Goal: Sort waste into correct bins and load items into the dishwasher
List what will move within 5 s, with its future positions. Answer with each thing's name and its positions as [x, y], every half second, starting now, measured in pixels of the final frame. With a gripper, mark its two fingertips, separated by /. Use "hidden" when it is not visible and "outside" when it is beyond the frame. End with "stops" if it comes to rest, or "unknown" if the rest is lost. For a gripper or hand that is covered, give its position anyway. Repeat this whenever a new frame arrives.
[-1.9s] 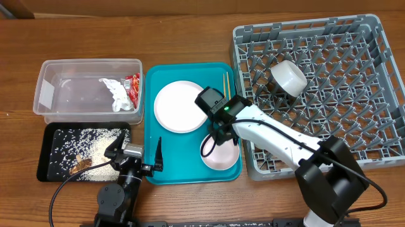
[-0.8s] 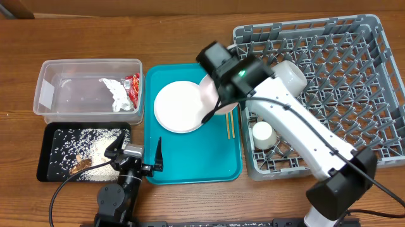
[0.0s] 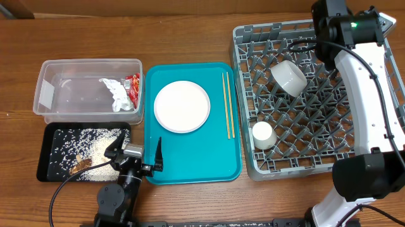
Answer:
small pink bowl: hidden [354, 63] [359, 66] [360, 66] [352, 62] [350, 71] [358, 73] hidden hidden hidden [321, 86]
robot's right gripper: [368, 62]/[368, 62] [361, 75]/[361, 75] [361, 78]/[361, 78] [372, 75]/[372, 75] [360, 70]/[361, 70] [358, 77]/[358, 77] [365, 80]/[365, 81] [343, 85]/[346, 85] [318, 81]/[336, 85] [277, 89]/[290, 93] [268, 86]/[271, 85]

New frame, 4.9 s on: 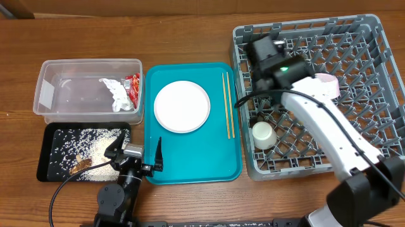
pale pink plate: [182, 107] [182, 107] [182, 107] [182, 107] [182, 107] [182, 107] [191, 102] [260, 62] [300, 41] [283, 52] [280, 56]
robot's right gripper: [270, 84]/[276, 83] [277, 83]/[279, 83] [271, 86]/[274, 86] [249, 83]/[255, 83] [212, 109]/[222, 108] [202, 113]/[217, 112] [213, 117]/[213, 117] [295, 56]/[295, 56] [346, 46]/[346, 46] [313, 60]/[313, 60] [306, 63]/[309, 63]

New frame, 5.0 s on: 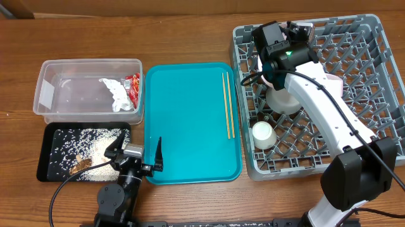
pale pink plate: [280, 56] [284, 59] [284, 59] [283, 58] [287, 51] [291, 44] [291, 40] [286, 46] [282, 52] [284, 50] [273, 54]
robot's right gripper: [306, 63]/[309, 63] [282, 69]/[291, 69] [280, 68]/[293, 72] [306, 69]/[315, 81] [296, 82]/[298, 85] [312, 75]/[312, 75] [322, 50]/[322, 50] [305, 53]/[305, 53] [299, 59]/[303, 58] [286, 58]/[293, 57] [325, 49]/[325, 50]

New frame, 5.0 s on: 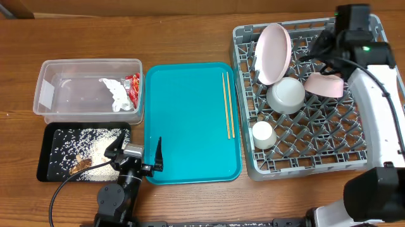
wooden chopstick: [226, 106] [226, 106] [226, 106] [225, 106] [222, 108] [236, 69] [248, 49] [251, 74] [253, 88] stops
robot's right gripper: [325, 49]/[325, 50] [229, 88]/[237, 87] [218, 109]/[226, 107] [219, 110]/[227, 108] [224, 113]/[225, 113] [211, 98]/[211, 98] [255, 70]/[255, 70] [241, 86]/[253, 84] [212, 106]/[225, 101] [225, 111]/[234, 107] [223, 121]/[224, 121]

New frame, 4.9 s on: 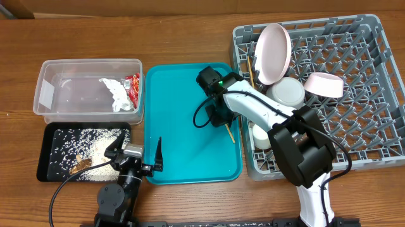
wooden chopstick: [221, 113] [239, 86] [252, 69] hidden hidden hidden hidden hidden hidden hidden hidden
robot's right gripper: [225, 120]/[225, 119] [217, 73]/[217, 73] [253, 75]/[254, 74] [236, 72]/[268, 68] [263, 103]/[303, 93] [308, 66]/[357, 60] [283, 107]/[318, 102] [280, 130]/[313, 123] [278, 132]/[309, 126] stops

